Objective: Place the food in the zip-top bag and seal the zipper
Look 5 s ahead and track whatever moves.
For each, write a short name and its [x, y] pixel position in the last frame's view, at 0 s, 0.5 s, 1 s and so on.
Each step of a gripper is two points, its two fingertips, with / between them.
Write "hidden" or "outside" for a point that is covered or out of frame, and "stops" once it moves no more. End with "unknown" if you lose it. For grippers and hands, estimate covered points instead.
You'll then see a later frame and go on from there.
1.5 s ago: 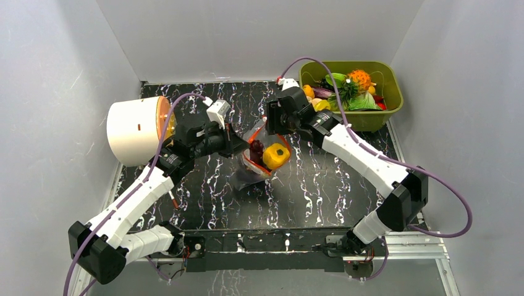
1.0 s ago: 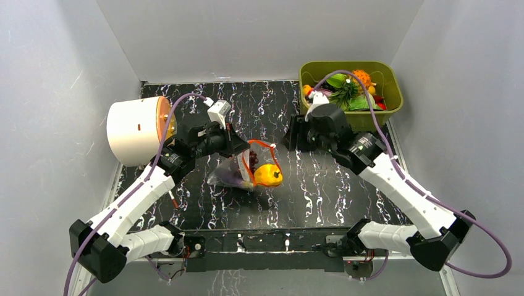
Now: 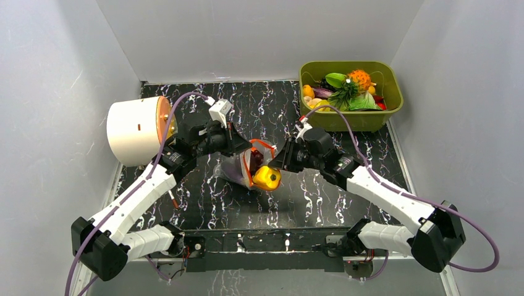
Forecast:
clear zip-top bag with red zipper: [248, 167] [250, 166] [253, 166] [254, 159] [254, 149] [256, 148] [257, 150] [259, 152] [258, 153] [254, 155] [252, 156]
yellow bell pepper: [266, 178] [263, 178] [259, 178] [260, 163] [262, 144] [263, 143] [263, 145] [263, 147] [262, 147] [258, 149] [256, 150]
dark red grapes: [255, 159] [257, 159] [258, 158] [253, 152] [247, 144] [247, 142] [248, 145] [248, 147] [247, 149] [245, 152] [243, 155]
purple eggplant: [234, 172] [239, 173] [243, 174] [244, 169] [244, 162] [245, 161] [246, 163] [247, 165] [246, 166] [243, 168] [241, 170]
robot's left gripper: [252, 144]/[252, 144] [252, 145]/[252, 145] [254, 145]/[254, 145] [244, 142]/[252, 150] [232, 168]/[238, 184] [225, 158]/[234, 172] [226, 150]/[234, 164] [231, 149]/[237, 166] [242, 149]/[245, 164] [245, 161]/[245, 161] [241, 164]/[241, 164]
robot's right gripper: [269, 166]/[270, 166] [272, 154]/[280, 155] [273, 163]/[278, 163] [267, 158]/[267, 158] [267, 142]/[267, 142] [267, 141]/[267, 141] [268, 141]/[268, 141] [268, 143]/[268, 143] [268, 144]/[268, 144] [269, 144]/[272, 145] [277, 141]/[288, 129]

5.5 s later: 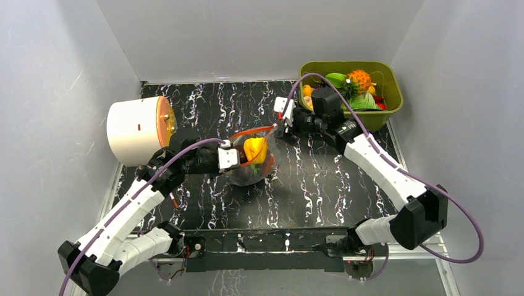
clear zip-top bag with red zipper: [251, 156] [251, 156] [251, 159] [251, 162] [251, 165] [252, 168] [253, 171] [254, 176] [254, 182] stops
yellow bell pepper: [255, 150] [255, 150] [257, 153] [259, 157] [259, 161] [260, 163] [262, 164] [262, 166] [262, 170] stops
dark red grapes: [242, 155] [242, 155] [242, 159] [242, 163] [242, 160] [245, 166] [249, 173] [249, 177] [250, 182] stops
purple eggplant: [241, 170] [241, 170] [239, 171] [238, 173] [238, 175] [241, 178] [245, 181] [245, 185] [244, 191] [244, 194] [243, 195]
small orange-red pumpkin: [268, 165] [268, 166] [267, 171] [266, 177] [268, 177] hidden hidden hidden hidden hidden hidden
robot's left gripper: [241, 166]/[241, 166] [241, 166]/[241, 166] [226, 147]/[226, 147] [227, 153]/[227, 153] [234, 143]/[240, 162] [261, 134]/[265, 156] [279, 141]/[284, 160] [278, 148]/[278, 148] [276, 157]/[276, 157] stops
robot's right gripper: [273, 136]/[276, 118] [269, 133]/[269, 128] [279, 126]/[279, 126] [281, 145]/[281, 144] [279, 148]/[279, 148] [277, 148]/[277, 147] [275, 146]/[275, 146] [276, 149]/[276, 149] [273, 159]/[274, 146] [275, 163]/[274, 151] [275, 169]/[273, 155]

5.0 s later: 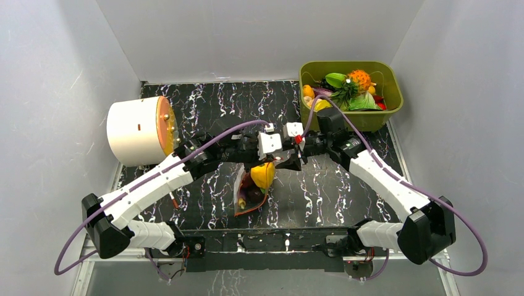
robot's left gripper: [274, 160]/[274, 160] [272, 159]/[272, 159] [270, 147]/[273, 163] [272, 147]/[274, 154] [267, 153]/[273, 166] [263, 162]/[263, 162] [265, 161]/[265, 161] [273, 141]/[278, 151] [275, 147]/[279, 154] [276, 151]/[276, 152] [274, 151]/[274, 152]
robot's right gripper: [274, 167]/[272, 154] [273, 161]/[273, 157] [272, 156]/[272, 156] [271, 156]/[271, 156] [271, 156]/[271, 156] [271, 157]/[271, 157] [271, 165]/[270, 161] [269, 159]/[269, 159] stops

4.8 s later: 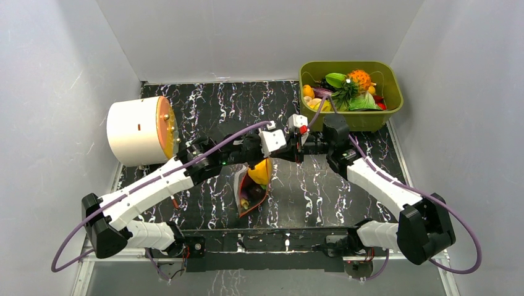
clear zip-top bag with red zipper: [253, 186] [253, 187] [254, 188] [253, 187] [253, 181] [258, 175] [257, 173] [258, 173] [253, 173] [257, 167] [264, 162]
yellow bell pepper: [260, 171] [260, 172] [261, 174] [260, 173] [259, 169] [264, 166] [264, 168] [263, 169] [262, 169] [267, 161] [274, 156]
dark red grapes: [251, 186] [251, 187] [251, 188] [249, 187] [247, 184] [256, 182] [261, 182] [263, 182] [258, 182] [260, 177] [266, 172]
purple eggplant: [244, 195] [244, 197] [245, 199] [244, 198] [243, 193] [247, 187] [246, 181] [246, 180] [243, 180] [246, 177] [253, 174]
small orange-red pumpkin: hidden hidden hidden hidden [272, 163] [283, 164] [286, 171] [285, 175] [279, 175] [280, 171] [285, 168]
robot's left gripper: [274, 151]/[274, 152] [270, 153]/[270, 153] [268, 157]/[269, 157] [266, 155]/[267, 155] [259, 152]/[260, 152] [257, 152]/[257, 152] [255, 158]/[255, 159] [255, 159]/[255, 160] [250, 160]/[250, 160] [244, 162]/[244, 163] [239, 164]/[240, 164]
robot's right gripper: [270, 155]/[270, 155] [271, 153]/[271, 153] [270, 162]/[269, 152] [263, 158]/[263, 158] [263, 154]/[263, 154] [268, 148]/[268, 148] [271, 154]/[271, 149] [269, 154]/[269, 154] [274, 145]/[274, 145] [286, 131]/[286, 131] [292, 126]/[292, 126]

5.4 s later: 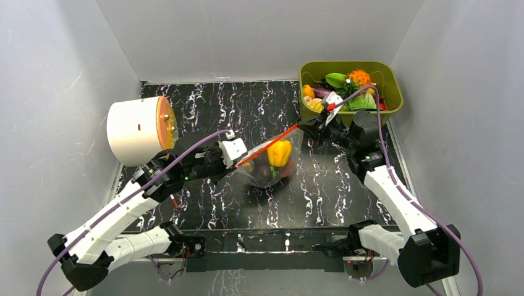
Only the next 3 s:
yellow bell pepper: [279, 153] [286, 157] [285, 151] [274, 148] [269, 148] stops
small orange-red pumpkin: [287, 168] [294, 169] [298, 177] [295, 172] stops
robot's left gripper: [236, 166]/[236, 166] [236, 166]/[236, 166] [245, 166]/[245, 167] [234, 146]/[235, 146] [221, 128]/[244, 136] [215, 130]/[239, 135] unknown
robot's right gripper: [298, 124]/[298, 124] [310, 131]/[310, 131] [313, 127]/[316, 127] [317, 113]/[340, 110] [318, 123]/[339, 125] [319, 128]/[340, 130] unknown

